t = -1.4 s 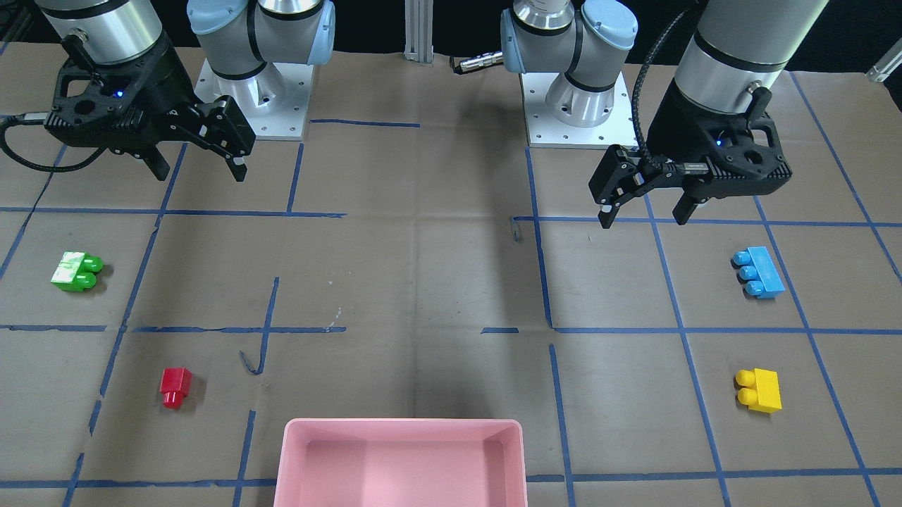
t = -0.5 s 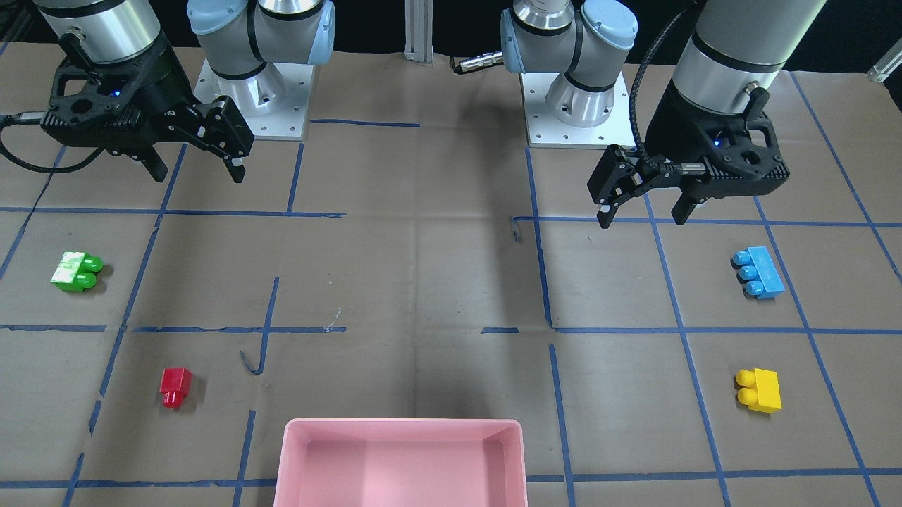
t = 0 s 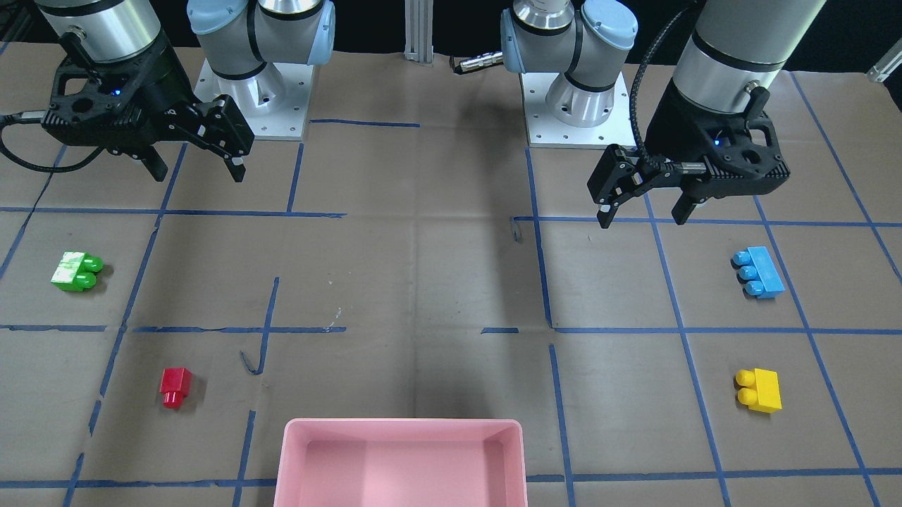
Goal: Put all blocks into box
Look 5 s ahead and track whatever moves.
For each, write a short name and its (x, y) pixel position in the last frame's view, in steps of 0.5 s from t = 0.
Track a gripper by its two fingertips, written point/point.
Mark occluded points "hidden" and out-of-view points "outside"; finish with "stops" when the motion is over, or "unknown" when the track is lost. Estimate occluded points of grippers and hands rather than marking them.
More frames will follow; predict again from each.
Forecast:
robot's left gripper: (671, 221)/(603, 224) (675, 221)/(606, 224) (742, 228)/(675, 234) (875, 222)/(816, 228) (891, 208)/(838, 209) (847, 232)/(798, 234) (807, 261)/(764, 261) (788, 279)/(748, 279) (784, 285)/(744, 285) (779, 286)/(740, 286) (774, 287)/(740, 287)
robot's right gripper: (240, 178)/(169, 176) (240, 177)/(168, 176) (240, 177)/(169, 176) (243, 178)/(172, 177) (242, 181)/(173, 180) (207, 205)/(137, 206) (112, 226)/(44, 226) (75, 246)/(14, 238) (74, 276)/(21, 269) (88, 285)/(37, 281) (103, 277)/(54, 274)

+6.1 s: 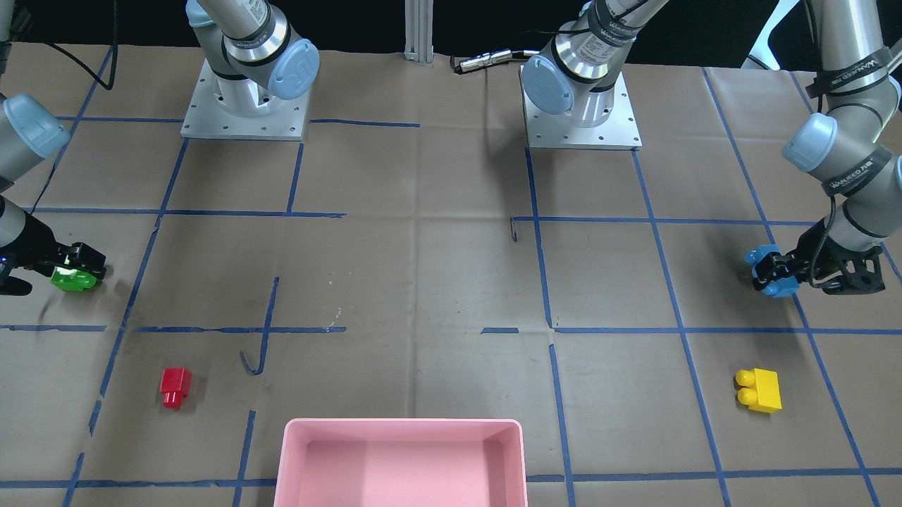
green block: (76, 273) (76, 272) (76, 272) hidden hidden hidden hidden (123, 390) (178, 417) (286, 468) (372, 495)
blue block: (771, 270) (781, 280) (757, 305) (656, 367) (555, 429) (475, 478) (462, 486) (450, 495) stops
robot's left gripper: (784, 287)/(756, 287) (820, 294)/(784, 290) (761, 324)/(719, 306) (638, 370)/(597, 343) (543, 421)/(501, 395) outside/(450, 486) outside outside (561, 465)/(484, 449) (708, 389)/(635, 382) (856, 350)/(793, 348)
robot's right gripper: (101, 271)/(53, 269) (101, 272)/(58, 270) (98, 272)/(65, 270) (84, 268)/(50, 266) (24, 268)/outside outside (62, 343)/(17, 351) (133, 379)/(91, 390) (201, 396)/(160, 406) (314, 459)/(271, 466) (414, 496)/(371, 502)

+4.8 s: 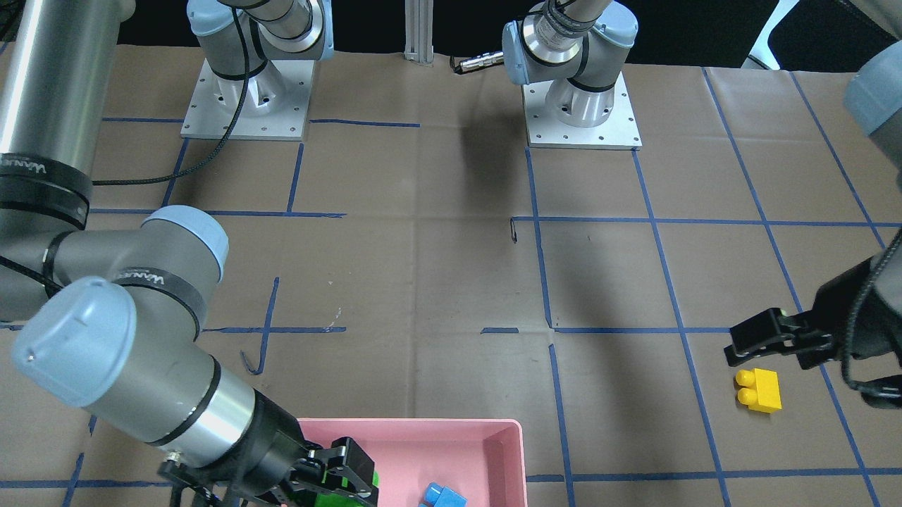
green block: (342, 494) (405, 496) (379, 481) (351, 466) stops
robot's left gripper: (795, 363)/(728, 359) (880, 353)/(820, 351) (839, 376)/(785, 370) (784, 384)/(734, 366) (777, 391)/(729, 371) (786, 397)/(736, 379) (781, 404)/(732, 387) (767, 402)/(734, 390) (776, 397)/(743, 385) (812, 383)/(773, 371) (763, 414)/(720, 398)
robot's right gripper: (372, 494)/(328, 501) (429, 491)/(378, 498) (419, 487)/(353, 497) (315, 439)/(243, 454) (201, 402)/(123, 421) (188, 371)/(121, 380) (201, 357)/(141, 361) (203, 361)/(145, 364) (207, 368)/(151, 371) (200, 374)/(154, 376) (198, 377)/(154, 379)

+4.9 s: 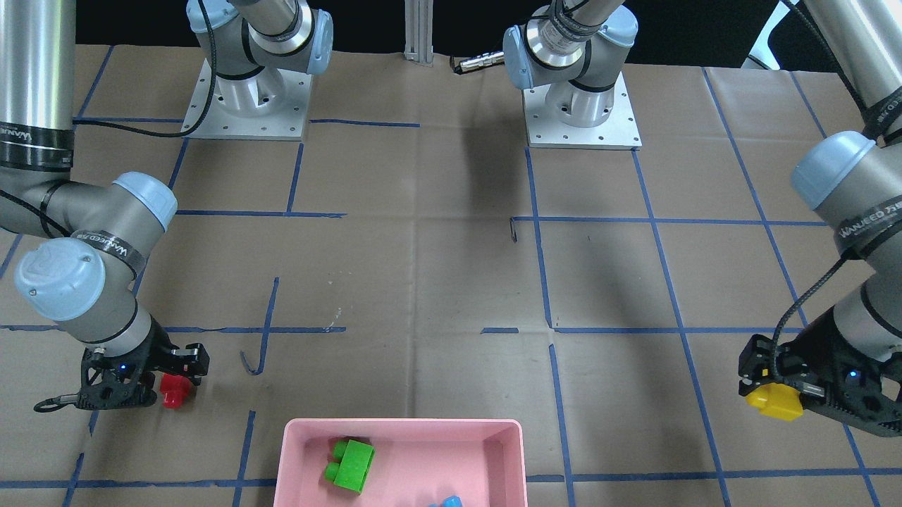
red block: (175, 387) (175, 387) (175, 387) (166, 385) (156, 383) (192, 389) (261, 403) (308, 437) (351, 474) (369, 496) (360, 502)
yellow block: (775, 396) (631, 433) (488, 470) (468, 467) (454, 463) stops
robot's left gripper: (778, 408)/(735, 392) (646, 455)/(602, 442) (507, 483)/(461, 477) outside (496, 504)/(430, 503) (586, 434)/(510, 437) (642, 288)/(566, 288) (659, 215)/(589, 212) (655, 202)/(587, 196) (653, 202)/(585, 196) (673, 210)/(605, 207)
robot's right gripper: (198, 377)/(154, 379) (199, 378)/(157, 380) (191, 379)/(168, 380) (187, 381)/(165, 383) (171, 373)/(148, 374) (199, 375)/(177, 374) (276, 386)/(256, 385) (353, 447)/(331, 447) (381, 466)/(359, 466) (396, 490)/(352, 492) (396, 485)/(336, 487)

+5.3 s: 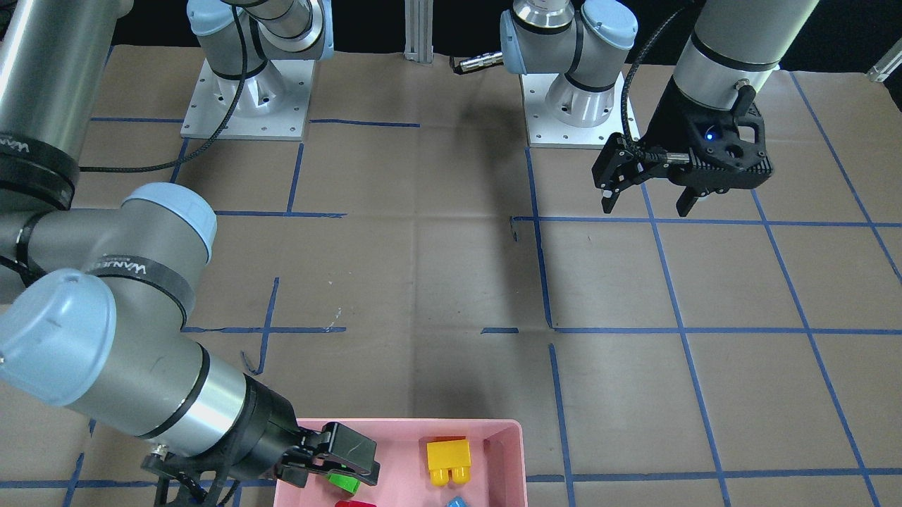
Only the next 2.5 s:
robot's left gripper: (674, 213)/(606, 210) (667, 213)/(600, 210) (649, 211)/(581, 207) (655, 212)/(587, 207) (654, 214)/(587, 209) (648, 220)/(581, 214)
robot's right gripper: (370, 469)/(305, 471) (293, 343)/(212, 352) (262, 190)/(182, 196) (261, 180)/(192, 180) (262, 179)/(194, 178) (260, 170)/(191, 169)

